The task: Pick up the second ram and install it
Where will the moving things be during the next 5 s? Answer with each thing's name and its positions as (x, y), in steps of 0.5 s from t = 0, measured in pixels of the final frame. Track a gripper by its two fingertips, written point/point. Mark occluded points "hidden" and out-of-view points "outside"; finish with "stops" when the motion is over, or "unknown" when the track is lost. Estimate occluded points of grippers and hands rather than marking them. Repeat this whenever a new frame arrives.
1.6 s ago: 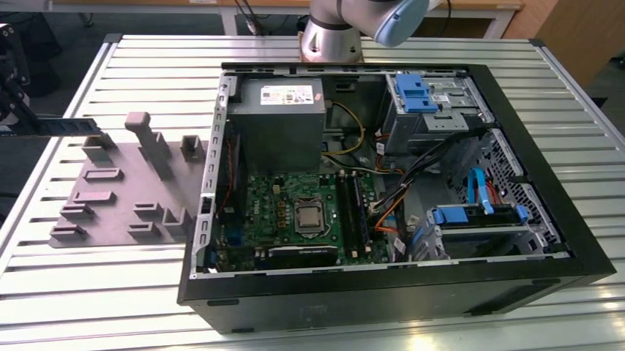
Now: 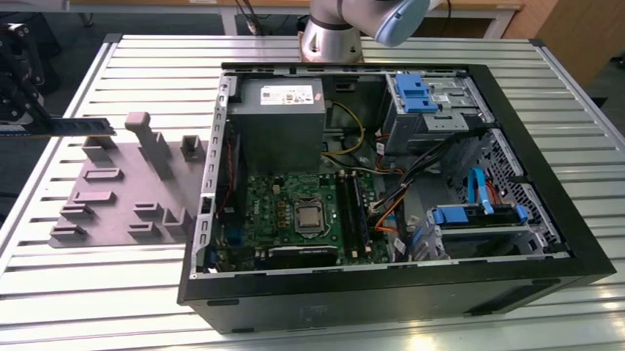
RAM stick: (51, 127) (54, 126) (56, 124) (59, 123) (62, 123) (64, 123) (69, 122) (73, 122) (77, 122) (81, 122) (94, 121)
gripper: (45, 131)/(44, 133) (46, 130)/(45, 132) (43, 127)/(42, 129) (50, 127)/(48, 129) (55, 126)/(53, 129) (59, 126)/(58, 129) (64, 126)/(63, 129) (68, 126)/(66, 129) (72, 126)/(71, 129) (79, 126)/(77, 128) (91, 126)/(90, 128)

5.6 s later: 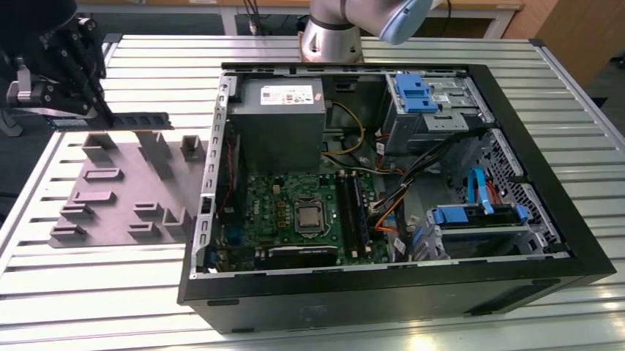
RAM stick: (109, 121) (120, 121) (130, 121) (137, 121) (142, 121) (147, 121) (151, 121) (155, 121) (159, 121) (164, 120) (169, 120)
gripper: (105, 125)/(104, 128) (116, 125)/(115, 128) (126, 125)/(125, 127) (134, 125)/(133, 127) (139, 125)/(139, 127) (144, 125)/(144, 127) (149, 124)/(148, 127) (153, 124)/(152, 127) (157, 124)/(156, 127) (161, 124)/(160, 127) (166, 124)/(165, 126)

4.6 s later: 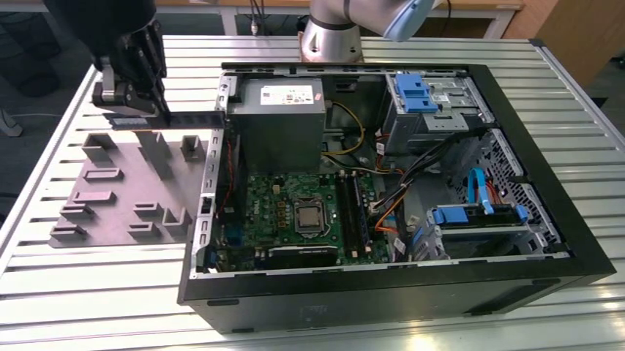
RAM stick: (165, 120) (170, 120) (174, 120) (178, 120) (181, 120) (184, 120) (186, 120) (187, 120) stops
gripper: (162, 124)/(161, 127) (167, 124)/(166, 126) (171, 124)/(170, 126) (174, 124)/(173, 126) (177, 124)/(176, 126) (180, 124)/(179, 126) (182, 124)/(182, 126) (184, 124)/(183, 126) stops

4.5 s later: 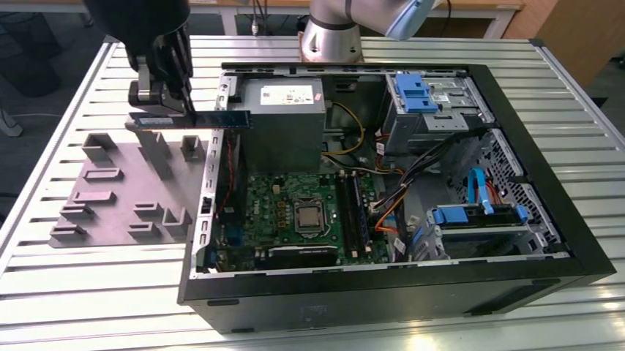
RAM stick: (190, 120) (192, 120) (193, 120) (194, 120) (195, 120) (197, 120) (198, 120) (200, 120) stops

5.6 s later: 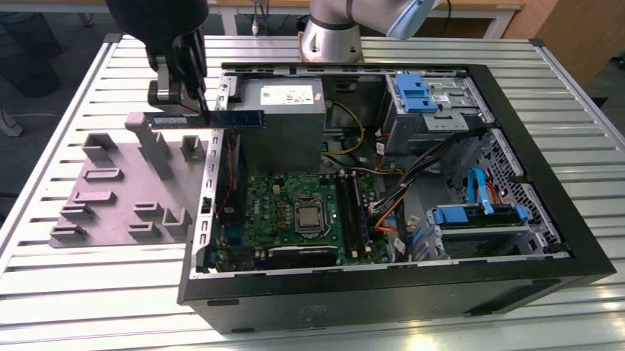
RAM stick: (205, 120) (206, 120) (208, 120) (209, 120) (211, 120) (213, 120) (214, 120) (216, 120) stops
gripper: (200, 123)/(200, 126) (202, 123)/(201, 126) (203, 123)/(202, 126) (205, 123)/(204, 126) (206, 123)/(206, 126) (208, 123)/(207, 125) (209, 123)/(209, 125) stops

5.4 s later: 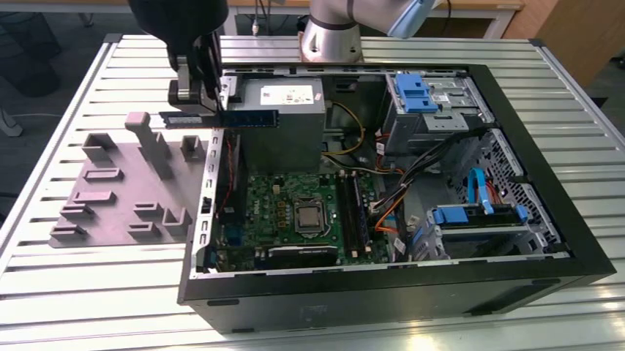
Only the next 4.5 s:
RAM stick: (221, 120) (222, 120) (223, 120) (224, 120) (225, 120) (226, 120) (227, 120) (230, 120) stops
gripper: (214, 123)/(214, 125) (216, 123)/(215, 125) (217, 123)/(216, 125) (217, 123)/(217, 125) (218, 123)/(218, 125) (220, 123)/(219, 125) (221, 123)/(221, 125) (223, 123)/(223, 125) (226, 123)/(225, 125) (229, 123)/(229, 125)

